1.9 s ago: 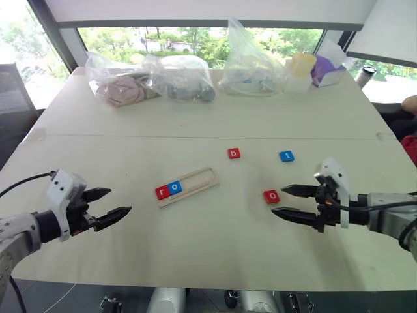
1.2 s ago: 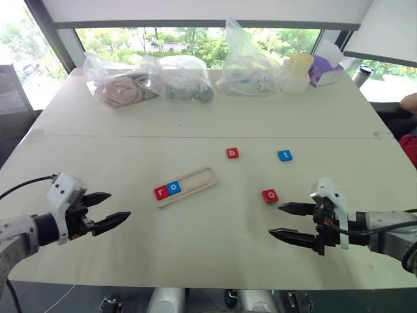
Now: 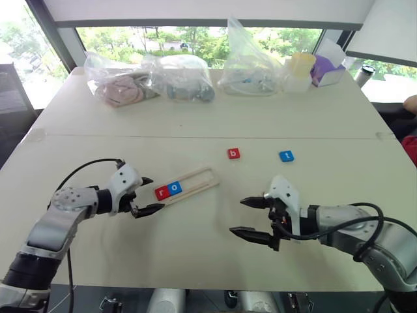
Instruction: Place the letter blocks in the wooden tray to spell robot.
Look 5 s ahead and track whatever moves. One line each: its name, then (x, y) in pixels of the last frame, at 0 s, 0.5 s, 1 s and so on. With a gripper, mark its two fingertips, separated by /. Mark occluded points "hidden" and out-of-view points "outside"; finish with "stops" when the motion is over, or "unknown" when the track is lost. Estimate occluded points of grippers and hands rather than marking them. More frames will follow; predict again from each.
wooden tray: (187, 187) (189, 186) (193, 183) (204, 189) (203, 189) (202, 188) stops
red letter r block: (162, 192) (164, 191) (169, 185) (182, 185) (182, 185) (181, 185) (177, 186) stops
blue letter o block: (175, 188) (177, 187) (181, 182) (195, 186) (194, 185) (194, 185) (189, 186) stops
red letter b block: (234, 153) (235, 154) (234, 154) (230, 154) (229, 154) (229, 154) (224, 153) hidden hidden hidden (246, 162)
red letter o block: hidden hidden (272, 197) (268, 196) (267, 196) (266, 196) hidden (262, 194) stops
blue letter t block: (286, 156) (288, 157) (287, 157) (283, 156) (282, 155) (281, 155) (276, 153) stops
left gripper: (154, 181)/(166, 205) (161, 182)/(170, 206) (167, 176)/(172, 198) (178, 176)/(176, 200) (163, 177)/(162, 203) (142, 169)/(148, 195) (143, 166)/(155, 190) (149, 166)/(161, 190) (152, 167)/(164, 190) (153, 167)/(164, 190) (154, 169)/(166, 193)
right gripper: (239, 202)/(229, 229) (243, 198)/(231, 224) (247, 198)/(234, 223) (250, 191)/(235, 214) (239, 159)/(221, 178) (233, 141)/(212, 155) (229, 147)/(216, 157) (263, 146)/(237, 166) (247, 145)/(233, 169) (246, 154)/(226, 171) (248, 156)/(238, 165)

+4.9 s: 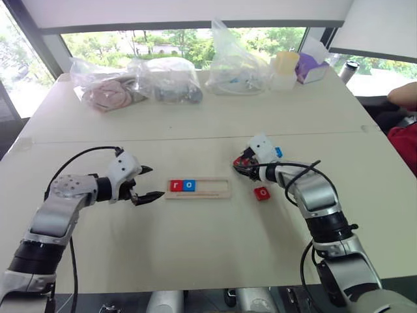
red letter b block: (240, 163) (268, 158) (282, 177) (294, 192) (278, 185) (262, 178) (228, 162) (215, 172) (203, 181) (201, 184) (204, 185)
left gripper: (153, 170)/(165, 192) (159, 168)/(170, 194) (173, 163)/(182, 190) (187, 164)/(194, 193) (175, 169)/(181, 198) (163, 173)/(169, 203) (148, 179)/(155, 207) (149, 178)/(158, 206) (150, 178)/(160, 204) (152, 175)/(163, 202) (170, 167)/(181, 196)
right gripper: (242, 157)/(233, 166) (272, 153)/(261, 161) (292, 153)/(273, 163) (306, 149)/(278, 162) (286, 157)/(268, 170) (266, 165)/(259, 177) (229, 156)/(225, 169) (216, 165)/(213, 178) (202, 174)/(201, 188) (199, 170)/(199, 199) (248, 149)/(229, 167)

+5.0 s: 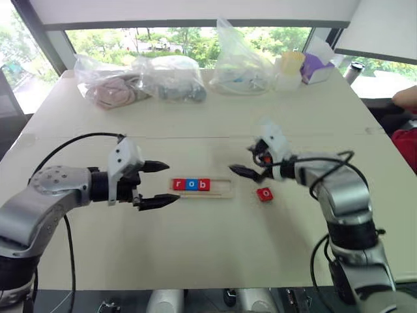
red letter o block: (265, 194) (261, 192) (259, 191) (241, 189) (224, 187) (212, 185) (213, 184) (214, 184) (213, 184) (211, 184) (210, 184)
left gripper: (170, 167)/(181, 196) (182, 172)/(190, 202) (183, 177)/(189, 207) (176, 175)/(183, 204) (169, 173)/(177, 201) (164, 171)/(173, 198) (165, 171)/(175, 199) (166, 171)/(176, 198) (183, 155)/(194, 181) (194, 145)/(207, 171) (191, 147)/(205, 172)
right gripper: (248, 149)/(229, 167) (260, 175)/(242, 193) (271, 172)/(270, 201) (250, 174)/(249, 198) (229, 176)/(228, 195) (214, 177)/(212, 192) (215, 175)/(213, 190) (216, 162)/(212, 183) (253, 148)/(240, 167) (273, 144)/(261, 156) (279, 148)/(269, 158)

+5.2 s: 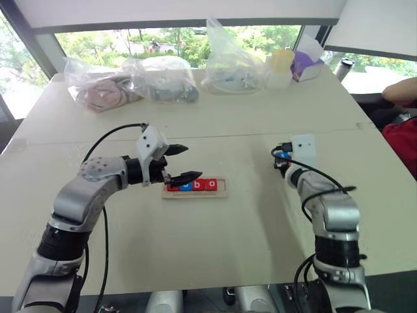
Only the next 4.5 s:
blue letter t block: (282, 156) (266, 186) (268, 188) (270, 188) (255, 187) (240, 186) (227, 185) (223, 184) stops
left gripper: (189, 148)/(202, 173) (195, 158)/(205, 188) (192, 179)/(194, 214) (187, 184)/(190, 218) (180, 184)/(185, 218) (174, 185)/(180, 217) (169, 185)/(176, 216) (170, 181)/(179, 212) (171, 182)/(180, 211) (164, 178)/(173, 206)
right gripper: (285, 151)/(275, 160) (267, 181)/(256, 187) (292, 175)/(274, 195) (272, 173)/(268, 200) (257, 175)/(254, 197) (241, 176)/(240, 194) (228, 177)/(227, 192) (222, 176)/(221, 192) (222, 169)/(221, 193) (237, 159)/(231, 185)

